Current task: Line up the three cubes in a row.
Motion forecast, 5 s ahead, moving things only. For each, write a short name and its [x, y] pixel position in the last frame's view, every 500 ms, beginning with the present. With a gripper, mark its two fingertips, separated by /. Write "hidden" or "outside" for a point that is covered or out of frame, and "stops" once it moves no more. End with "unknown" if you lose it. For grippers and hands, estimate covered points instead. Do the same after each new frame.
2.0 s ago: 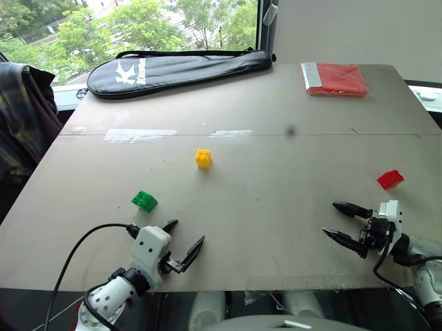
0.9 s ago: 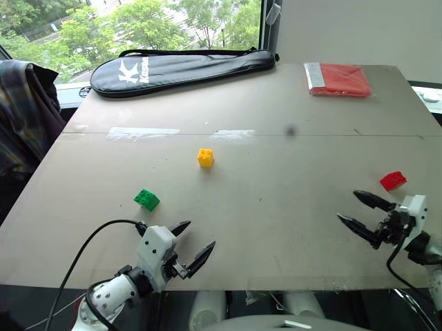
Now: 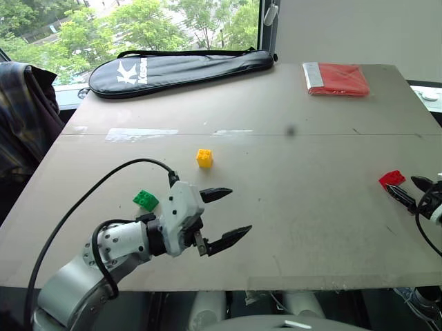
red cube: [392, 181] [370, 181] [328, 188] [309, 198] stops
green cube: [145, 201] [145, 201] [145, 201] [145, 201] [145, 201] [145, 201] [145, 201] [144, 200] [144, 199] [197, 195] [264, 190]
left gripper: [233, 190]/[252, 226] [233, 191]/[252, 227] [228, 196]/[245, 233] [222, 201]/[233, 241] [223, 202]/[231, 244] [206, 201]/[221, 235] [141, 193]/[174, 203] [138, 194]/[166, 203] [135, 194]/[158, 203] [194, 189]/[208, 199] [264, 182]/[271, 200]
right gripper: [411, 177]/[385, 184] [378, 177]/[366, 184] [333, 180]/[326, 193] [310, 187]/[311, 205] [309, 185]/[310, 206] [310, 179]/[313, 209] [321, 168]/[324, 202] [325, 169]/[330, 204] [330, 170]/[335, 206] [332, 174]/[336, 210] [334, 179]/[338, 216]

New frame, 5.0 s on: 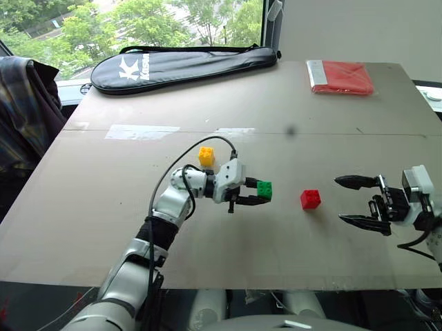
green cube: [264, 190] [278, 197] [276, 201] stops
yellow cube: [207, 156] [207, 156] [207, 156] hidden hidden hidden [207, 156] [212, 157] [234, 199] [242, 199] [242, 200]
left gripper: [264, 182]/[271, 200] [278, 190]/[285, 207] [280, 185]/[284, 214] [262, 147]/[269, 183] [239, 149]/[253, 173] [215, 151]/[238, 164] [196, 152]/[226, 156] [204, 154]/[221, 157] [233, 192]/[242, 205] [243, 191]/[248, 208] [232, 190]/[237, 216]
right gripper: [334, 179]/[338, 216] [343, 184]/[345, 221] [344, 183]/[345, 219] [344, 183]/[345, 219] [343, 178]/[342, 212] [342, 172]/[339, 206] [342, 168]/[338, 201] [343, 170]/[340, 202] [343, 181]/[343, 214] [345, 184]/[345, 217] [343, 188]/[343, 221]

